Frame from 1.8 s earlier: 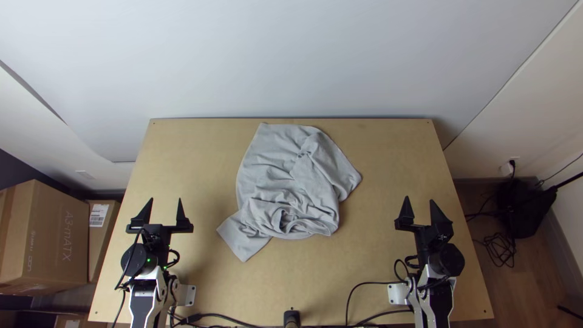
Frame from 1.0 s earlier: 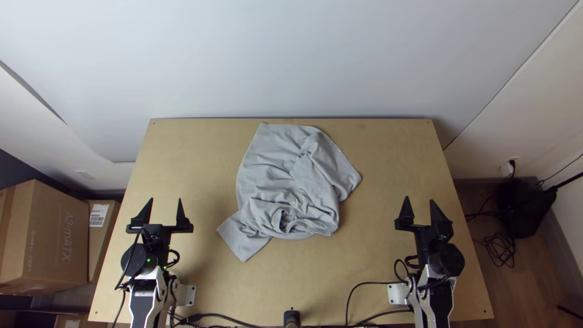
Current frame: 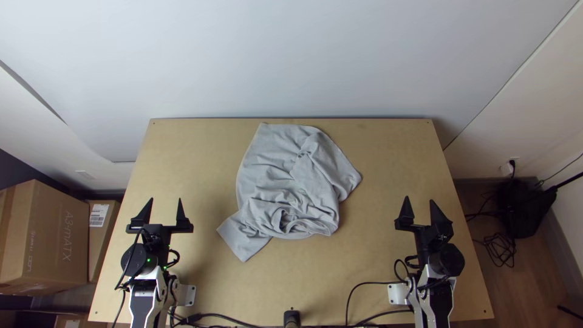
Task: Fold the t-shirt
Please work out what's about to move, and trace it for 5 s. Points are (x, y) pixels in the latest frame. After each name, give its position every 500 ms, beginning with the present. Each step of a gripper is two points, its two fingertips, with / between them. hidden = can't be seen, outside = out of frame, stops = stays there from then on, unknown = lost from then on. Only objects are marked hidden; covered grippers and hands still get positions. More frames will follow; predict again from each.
robot's left gripper: (155, 197)/(185, 199) (155, 198)/(185, 199) (156, 198)/(186, 199) (151, 199)/(181, 198) (154, 198)/(184, 199) (152, 178)/(182, 181) (172, 175)/(198, 177) (162, 175)/(184, 170) (153, 180)/(177, 174) (147, 190)/(171, 182) (147, 190)/(171, 183)
robot's right gripper: (406, 195)/(432, 199) (406, 195)/(432, 199) (403, 195)/(428, 199) (402, 196)/(427, 199) (404, 196)/(429, 201) (411, 189)/(437, 194) (393, 179)/(418, 182) (350, 183)/(371, 188) (333, 193)/(354, 200) (327, 189)/(347, 196) (321, 190)/(342, 196)

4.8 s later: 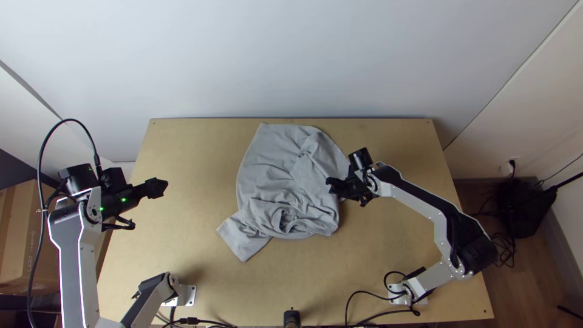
gray t-shirt: (290, 189) (291, 189) (295, 192) (299, 196) stops
robot's left gripper: (147, 190)/(171, 183) (157, 187)/(180, 182) (206, 155)/(227, 157) (254, 155)/(273, 162) (262, 146)/(280, 153) (267, 146)/(285, 154) (276, 144)/(294, 152) (282, 141)/(300, 150) (318, 171)/(333, 187) (324, 172)/(339, 187) (319, 157)/(336, 169)
robot's right gripper: (323, 189)/(344, 196) (327, 184)/(347, 192) (341, 207)/(363, 213) (343, 218)/(366, 221) (342, 221)/(365, 225) (339, 224)/(362, 227) (338, 222)/(361, 226) (340, 221)/(363, 225) (334, 249)/(357, 243) (333, 263)/(353, 248) (342, 245)/(362, 235)

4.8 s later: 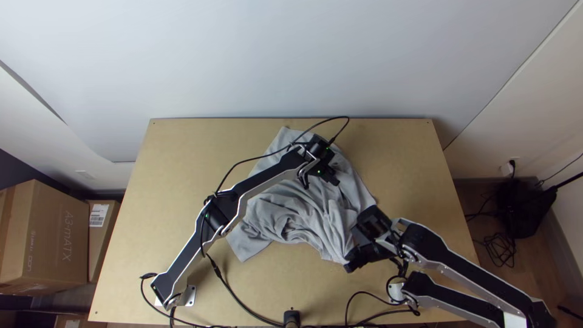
gray t-shirt: (302, 200) (293, 192) (289, 174) (279, 179) (283, 198) (285, 202) (288, 205) (285, 202) (278, 195) (275, 197) (275, 202)
robot's left gripper: (328, 166)/(344, 180) (294, 130)/(315, 138) (236, 81)/(263, 81) (225, 170)/(248, 175) (236, 228)/(252, 246) (231, 200)/(249, 214) (231, 182)/(251, 193) (234, 188)/(253, 198) (207, 172)/(229, 177) (187, 211)/(209, 217) (207, 188)/(228, 197)
robot's right gripper: (336, 263)/(355, 249) (346, 216)/(367, 211) (352, 129)/(375, 129) (327, 204)/(348, 196) (337, 244)/(356, 233) (349, 258)/(367, 246) (353, 249)/(371, 240) (354, 239)/(372, 231) (356, 231)/(375, 224) stops

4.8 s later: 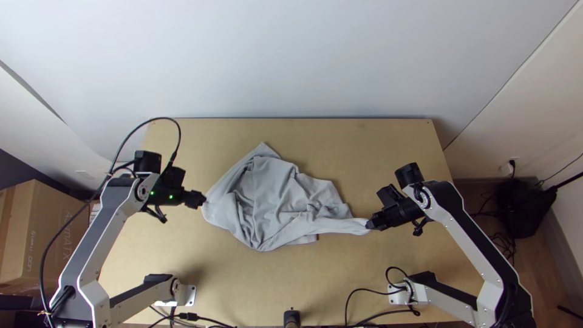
gray t-shirt: (275, 202) (275, 202) (275, 202) (275, 202) (278, 199) (283, 188) (285, 150) (279, 105) (287, 128) (285, 205) (284, 243)
robot's left gripper: (191, 195)/(213, 202) (222, 191)/(241, 203) (226, 190)/(245, 203) (226, 194)/(244, 207) (204, 177)/(227, 185) (170, 159)/(195, 155) (141, 112)/(169, 103) (89, 69)/(124, 57) outside/(37, 100) (36, 157)/(78, 148) (167, 179)/(192, 176)
robot's right gripper: (356, 230)/(375, 223) (357, 230)/(376, 222) (357, 230)/(376, 223) (358, 230)/(377, 222) (360, 228)/(379, 221) (371, 182)/(392, 184) (388, 101)/(411, 107) (425, 26)/(455, 31) (504, 102)/(536, 87) (494, 141)/(520, 125) (374, 162)/(394, 164)

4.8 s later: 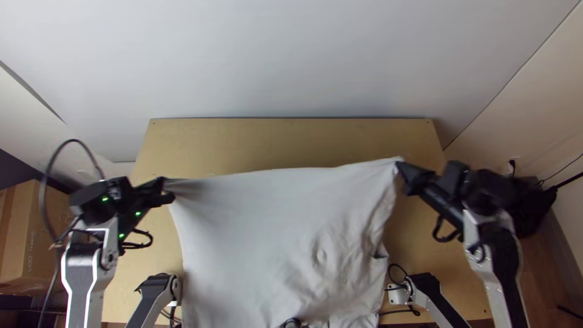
gray t-shirt: (283, 251) (284, 231) (285, 212) (286, 192) stops
robot's left gripper: (148, 180)/(176, 177) (181, 174)/(203, 170) (190, 151)/(210, 146) (195, 126)/(214, 120) (187, 117)/(206, 109) (160, 114)/(184, 107) (152, 163)/(179, 160) (145, 182)/(173, 179) (145, 191)/(175, 192) (152, 200)/(180, 203) (166, 236)/(188, 248)
robot's right gripper: (387, 158)/(409, 158) (361, 153)/(380, 158) (353, 130)/(371, 138) (351, 111)/(369, 120) (367, 106)/(386, 116) (383, 177)/(409, 189) (368, 232)/(393, 238) (351, 234)/(373, 240) (348, 239)/(370, 244) (345, 246)/(368, 249) (346, 245)/(368, 247)

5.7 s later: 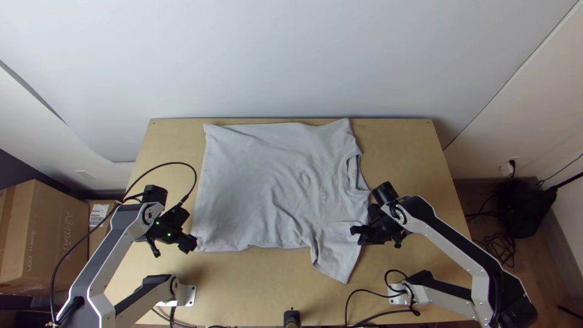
gray t-shirt: (286, 192) (286, 191) (285, 179) (278, 147) (271, 107) (279, 90) (303, 184) (291, 242) (288, 240) (292, 225) (298, 206)
robot's left gripper: (181, 237)/(200, 249) (186, 239)/(204, 251) (170, 216)/(193, 222) (139, 151)/(167, 149) (121, 74)/(121, 74) (80, 36)/(80, 36) outside (122, 154)/(122, 154) (185, 161)/(185, 161) (198, 146)/(198, 146) (205, 132)/(205, 132)
robot's right gripper: (346, 241)/(369, 244) (347, 240)/(370, 242) (362, 219)/(384, 225) (372, 156)/(397, 158) (389, 66)/(421, 65) (438, 3)/(479, 6) outside (449, 129)/(449, 129) (373, 164)/(373, 164) (372, 142)/(372, 142) (357, 121)/(376, 128)

